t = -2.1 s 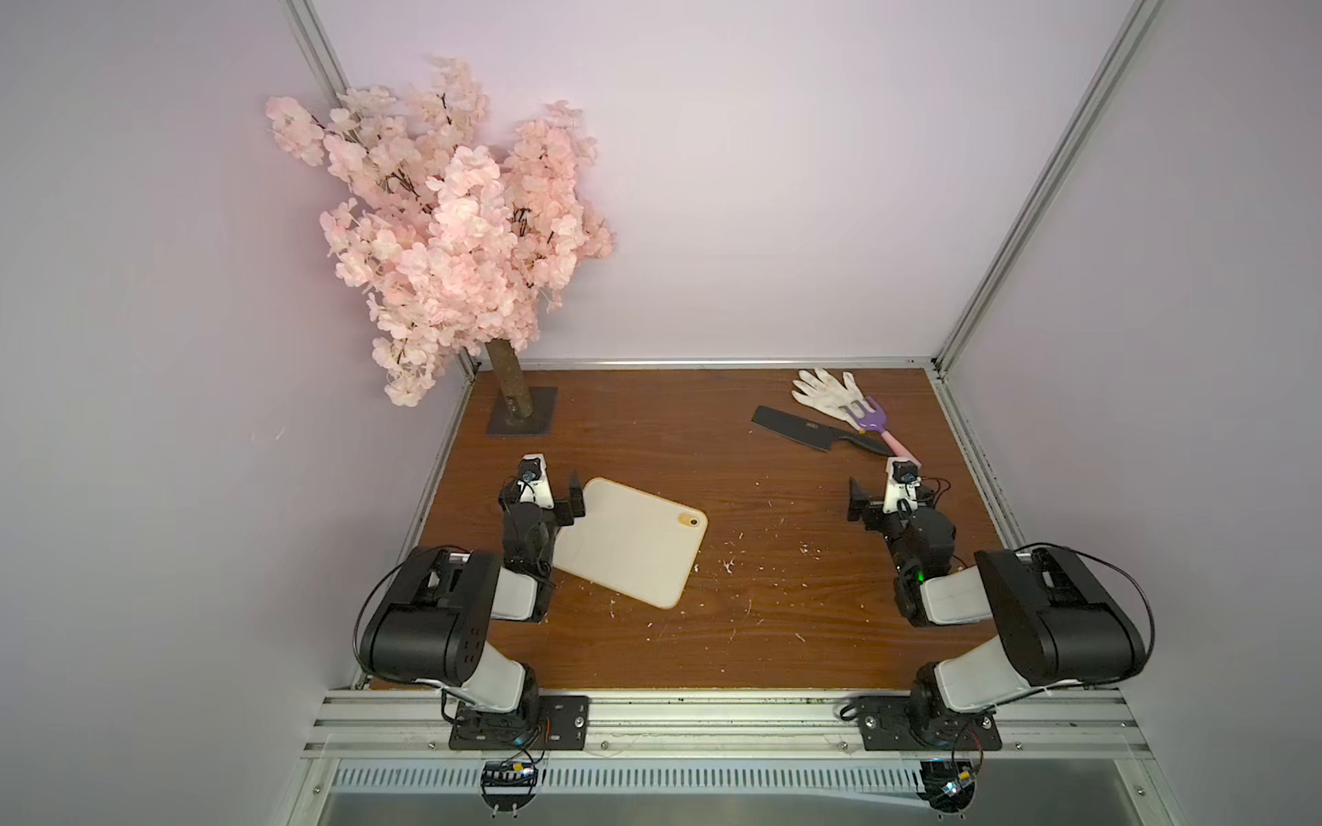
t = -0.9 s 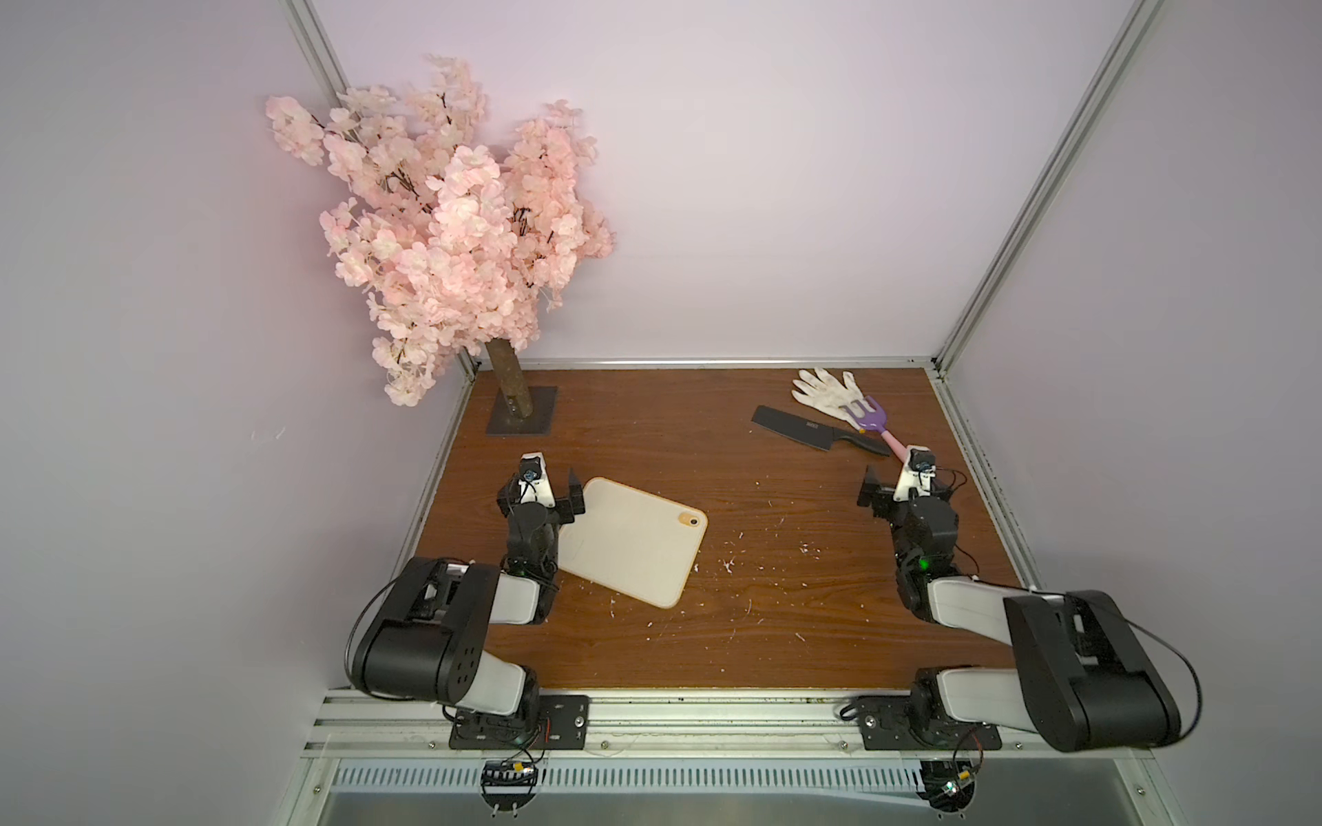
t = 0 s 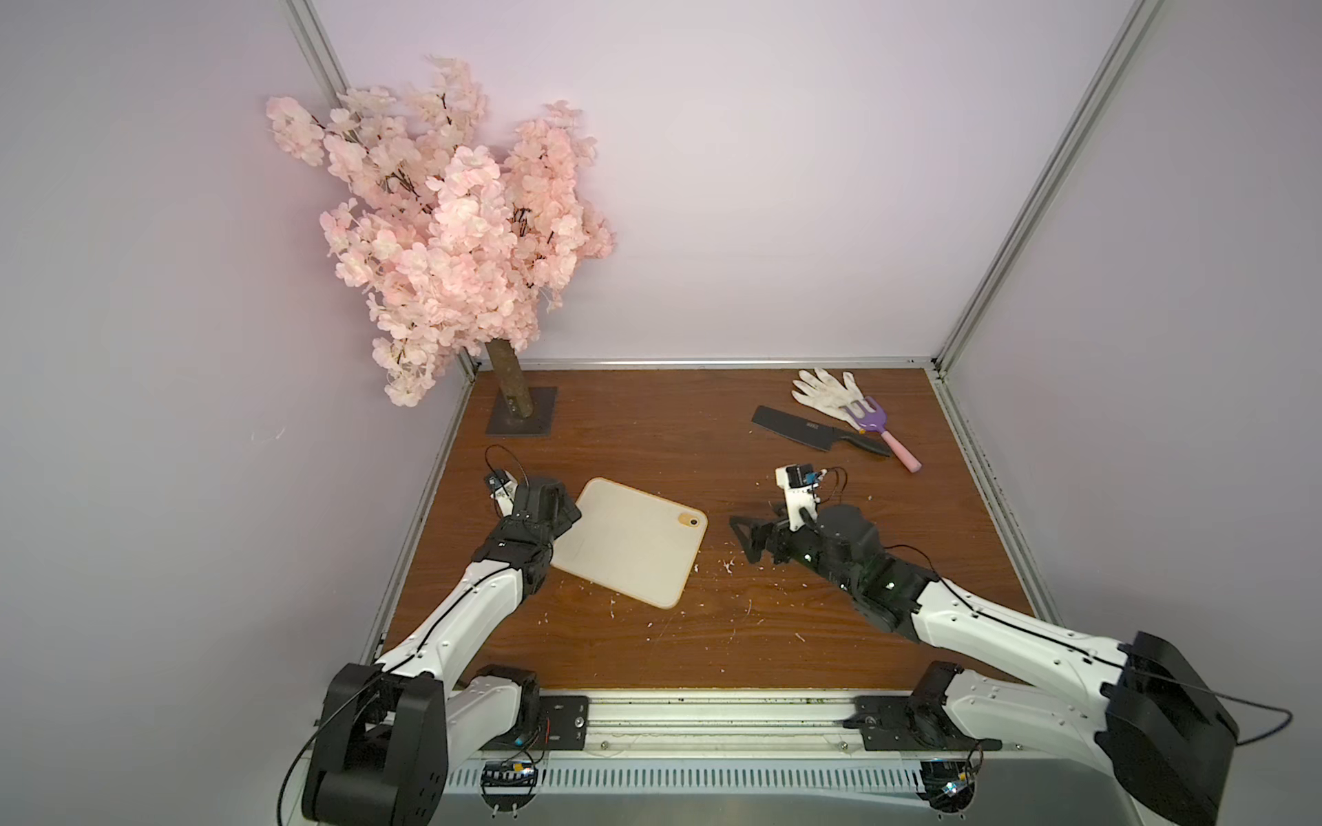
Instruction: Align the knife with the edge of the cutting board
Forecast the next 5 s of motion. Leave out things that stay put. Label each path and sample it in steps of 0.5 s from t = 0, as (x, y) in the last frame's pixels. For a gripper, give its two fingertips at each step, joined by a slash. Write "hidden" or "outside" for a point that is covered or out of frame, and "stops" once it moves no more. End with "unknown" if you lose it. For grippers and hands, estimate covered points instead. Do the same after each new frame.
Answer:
white cutting board: (630, 541) (630, 541) (632, 541) (635, 541) (660, 535) (686, 525) (703, 517) (712, 514) (719, 516) stops
robot's left gripper: (517, 529)/(560, 498) (531, 532)/(573, 504) (541, 534)/(582, 507) (550, 536)/(593, 510) (582, 540)/(625, 519) (616, 540)/(659, 519) (636, 534)/(679, 514) (641, 532)/(683, 513) (650, 533)/(693, 514) (628, 487)/(672, 466) (636, 501)/(679, 484)
robot's right gripper: (730, 518)/(770, 504) (690, 564)/(732, 551) (678, 569)/(719, 558) (665, 563)/(706, 554) (679, 542)/(718, 540) (708, 522)/(748, 522) (725, 512)/(765, 513) (729, 510)/(770, 511) (740, 505)/(781, 508) (810, 439)/(852, 446) (775, 502)/(812, 508)

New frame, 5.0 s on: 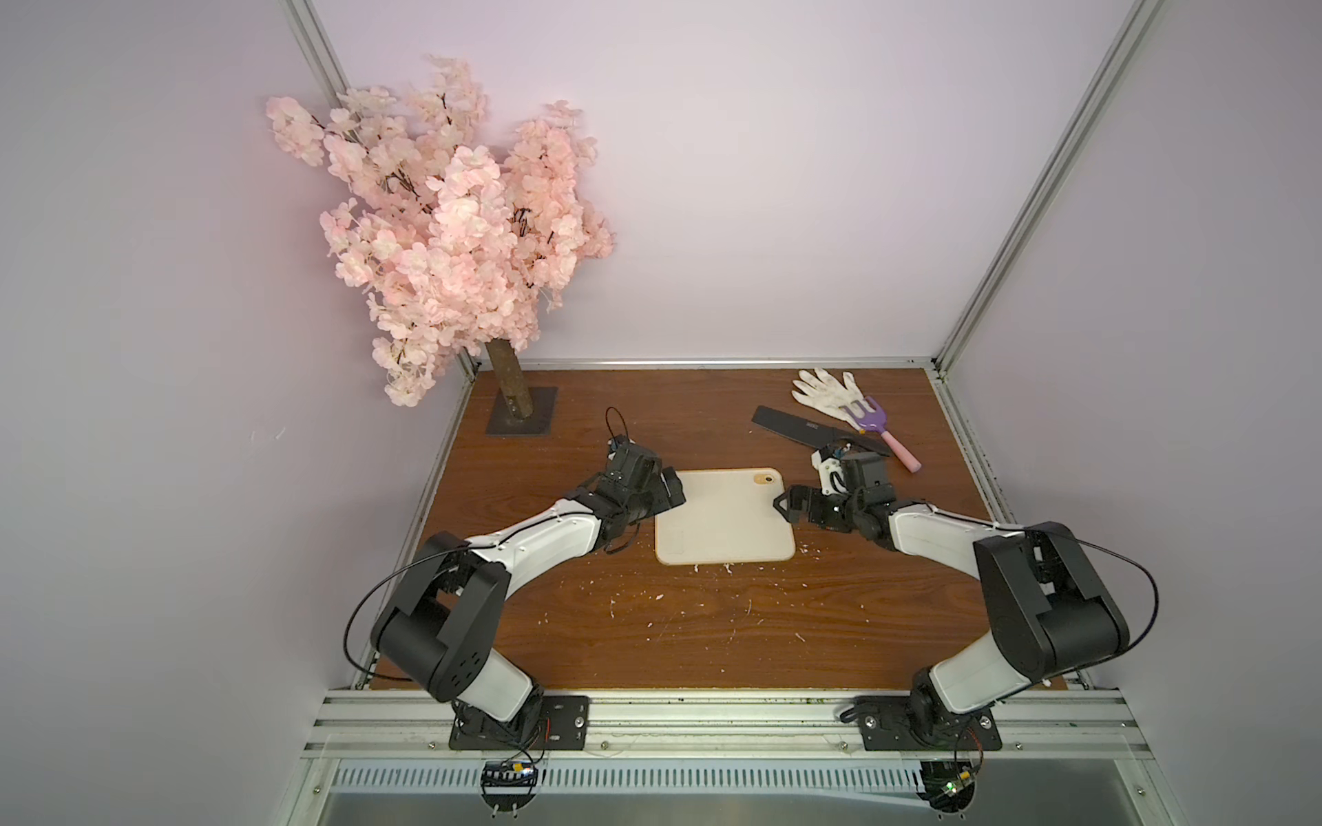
robot's left gripper: (636, 501)/(679, 484) (645, 511)/(687, 495) (660, 506)/(701, 492) (663, 506)/(705, 492) (664, 504)/(706, 491) (664, 504)/(706, 491) (664, 503)/(706, 489) (664, 502)/(706, 489) (651, 474)/(695, 461) (628, 415)/(679, 410) (596, 434)/(645, 425)
robot's right gripper: (775, 502)/(812, 508) (759, 520)/(796, 523) (761, 533)/(798, 536) (760, 538)/(797, 540) (760, 540)/(797, 542) (759, 541)/(797, 542) (757, 542)/(795, 543) (757, 543)/(796, 543) (790, 462)/(831, 469) (825, 410)/(868, 418) (847, 414)/(887, 426)

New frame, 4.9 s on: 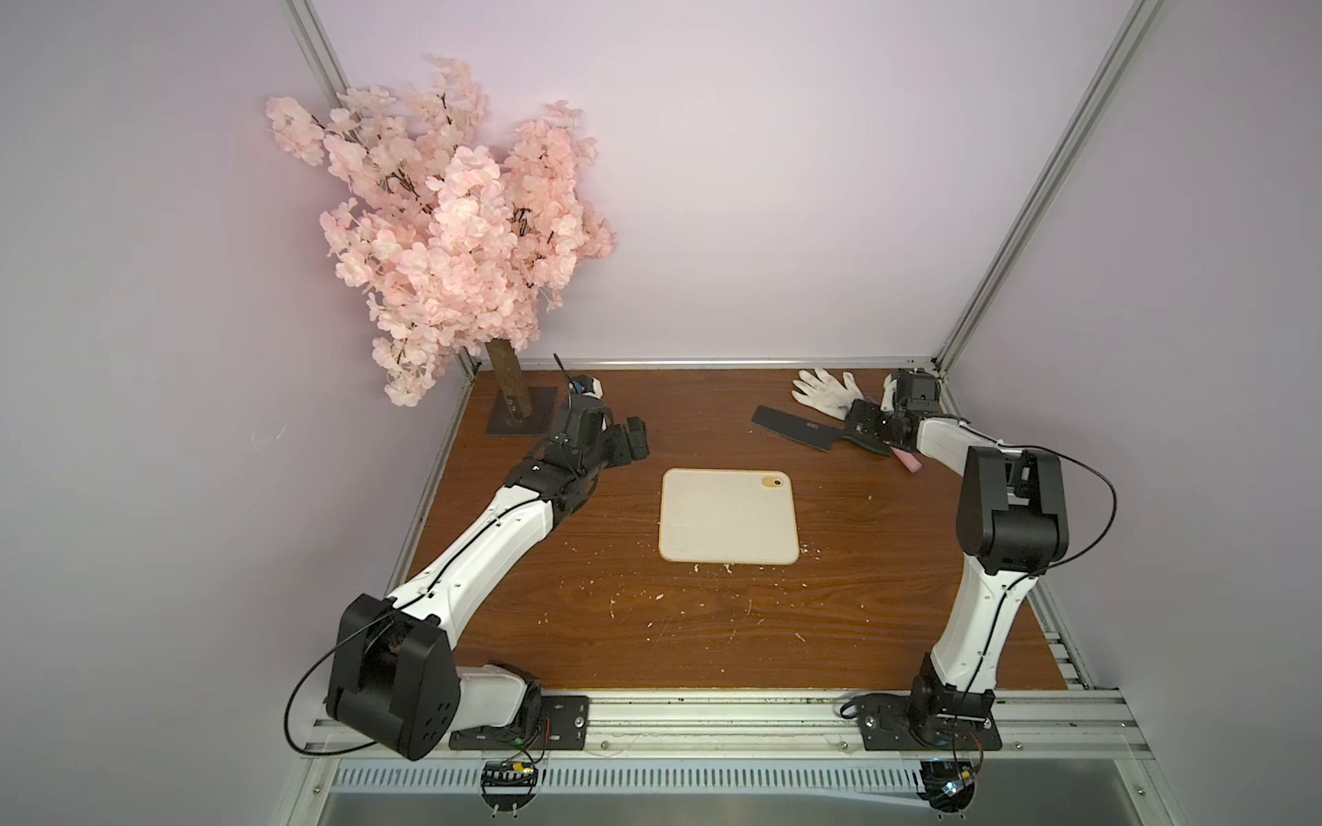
black cleaver knife: (814, 432) (814, 432) (812, 434) (806, 443) (801, 452) (799, 454) (800, 452) (810, 446) (794, 449) (771, 458) (762, 467)
robot's left gripper: (596, 436)/(645, 427) (590, 428)/(639, 418) (587, 428)/(636, 416) (586, 430)/(635, 418) (591, 434)/(639, 424) (591, 434)/(640, 424) (592, 435)/(640, 425) (601, 441)/(648, 432) (637, 451)/(680, 445) (668, 464)/(708, 452) (685, 457)/(724, 442)
robot's right gripper: (846, 416)/(886, 428) (844, 414)/(883, 425) (835, 426)/(874, 437) (826, 453)/(866, 462) (811, 476)/(851, 480) (820, 494)/(850, 495) (825, 494)/(844, 495) (825, 489)/(838, 488) (812, 479)/(827, 476) (787, 484)/(801, 477) (763, 494)/(774, 486)

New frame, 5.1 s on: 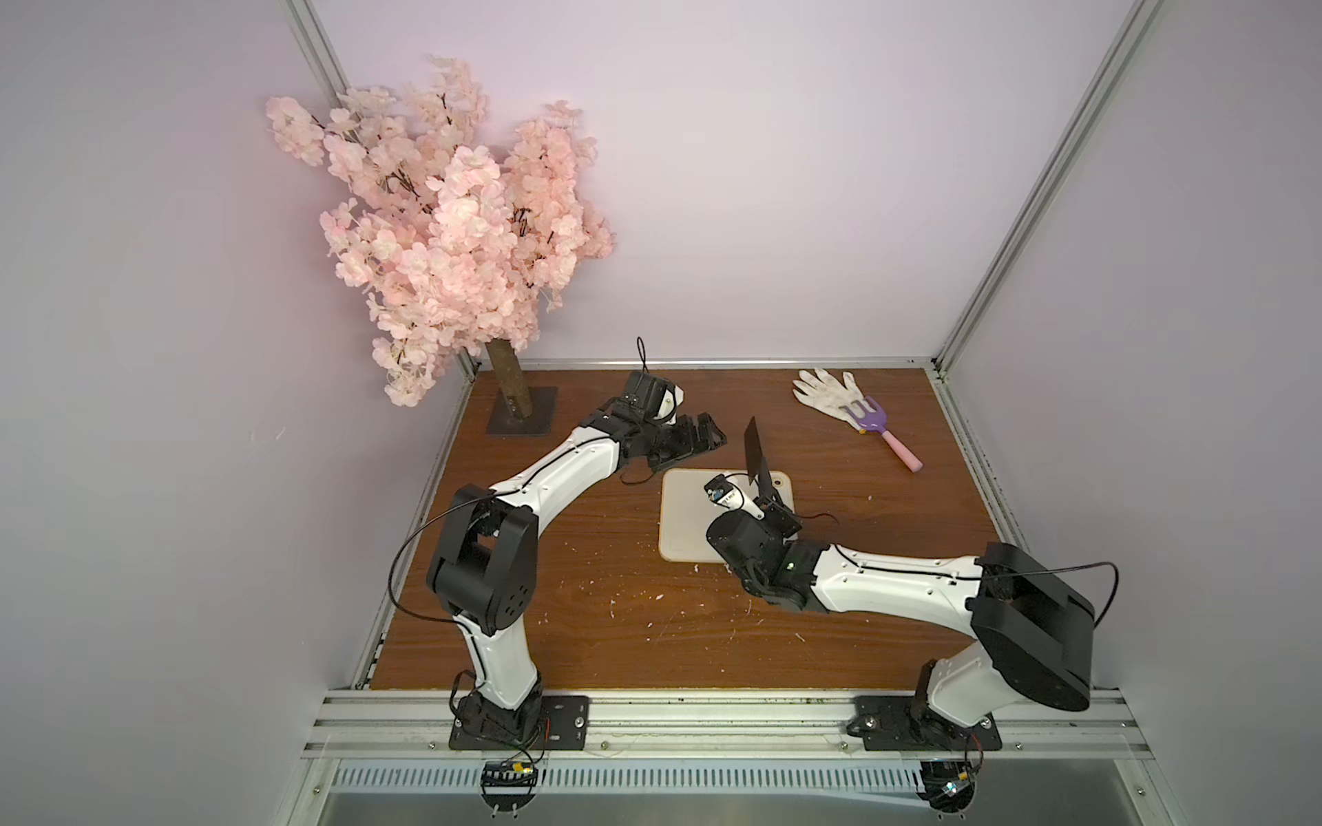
black cleaver knife: (760, 469) (742, 485) (733, 487) stops
robot's left gripper: (688, 456)/(727, 441) (685, 463)/(726, 453) (681, 491)/(720, 480) (690, 469)/(724, 457) (696, 485)/(733, 477) (696, 512)/(730, 500) (683, 471)/(715, 457) (601, 432)/(642, 415) (548, 444)/(595, 423) (519, 439)/(566, 413) (521, 432)/(568, 407)
robot's right gripper: (757, 497)/(768, 488) (733, 518)/(740, 508) (723, 525)/(730, 516) (720, 533)/(726, 524) (725, 536)/(727, 531) (727, 535)/(730, 530) (710, 547)/(738, 518) (692, 523)/(732, 500) (695, 534)/(733, 520) stops

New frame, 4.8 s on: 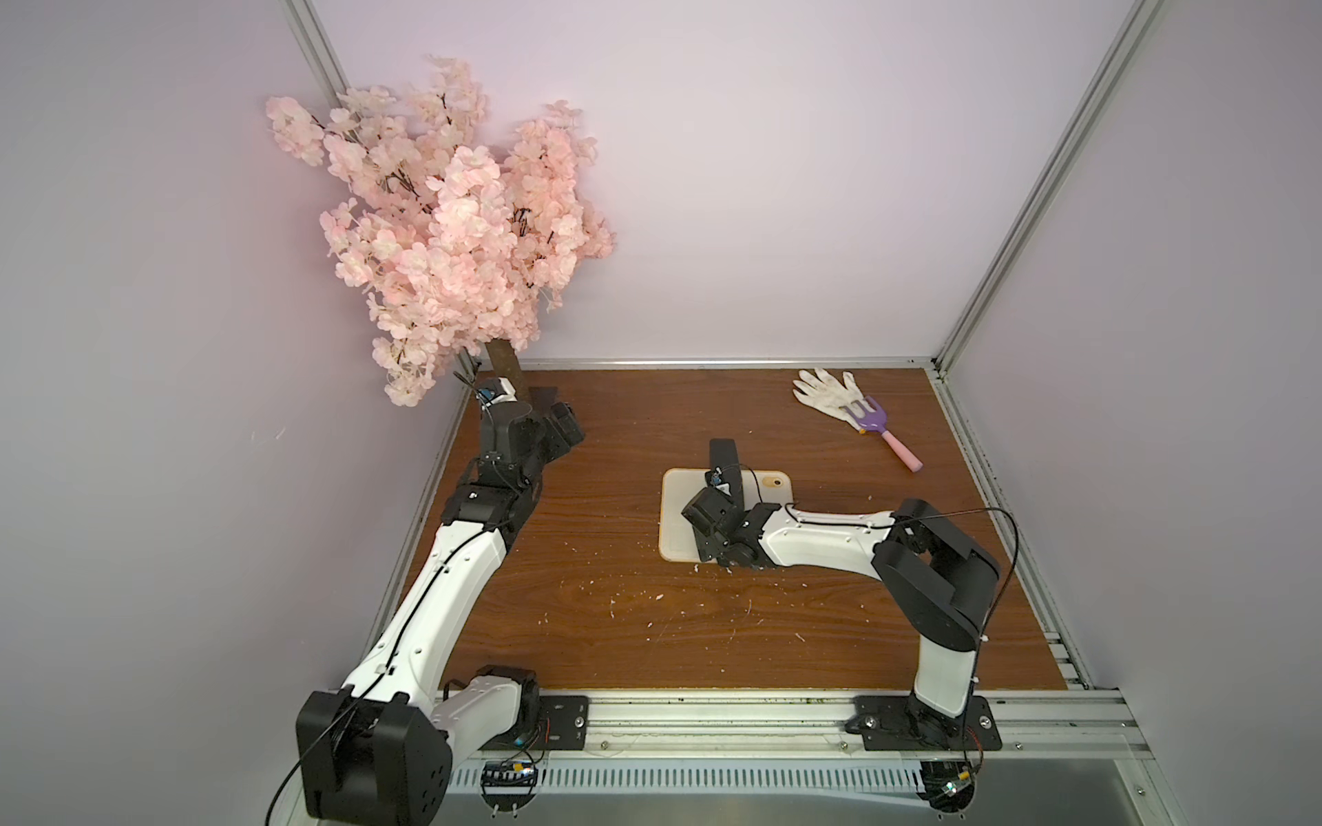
robot's right gripper: (705, 535)/(738, 525) (703, 527)/(730, 521) (706, 520)/(729, 515) (704, 514)/(723, 511) (703, 515)/(730, 512) (705, 520)/(729, 518) (699, 511)/(722, 511) (703, 512)/(723, 511) (704, 510)/(719, 510) (707, 509)/(720, 509) (717, 499)/(730, 498)

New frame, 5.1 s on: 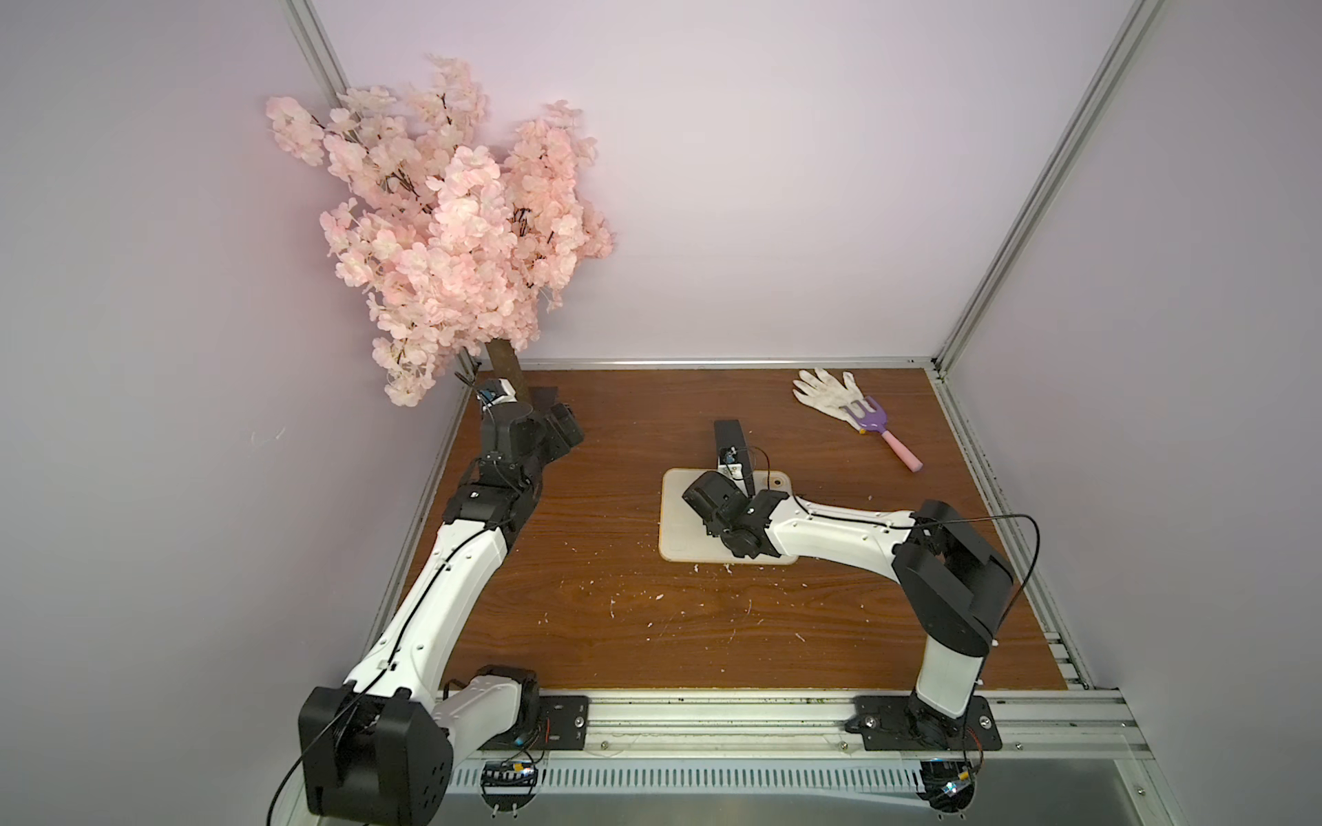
black cleaver knife: (735, 475) (758, 498) (754, 498) (756, 501) (756, 502) (760, 502) (764, 506) stops
robot's right gripper: (724, 504)/(736, 502) (748, 525)/(760, 524) (746, 530)/(761, 529) (745, 531)/(767, 530) (745, 539)/(766, 536) (748, 538)/(765, 536) (754, 536)/(769, 534) (755, 534)/(769, 534) (770, 537)/(770, 537) (755, 544)/(780, 544) (754, 551)/(778, 551)

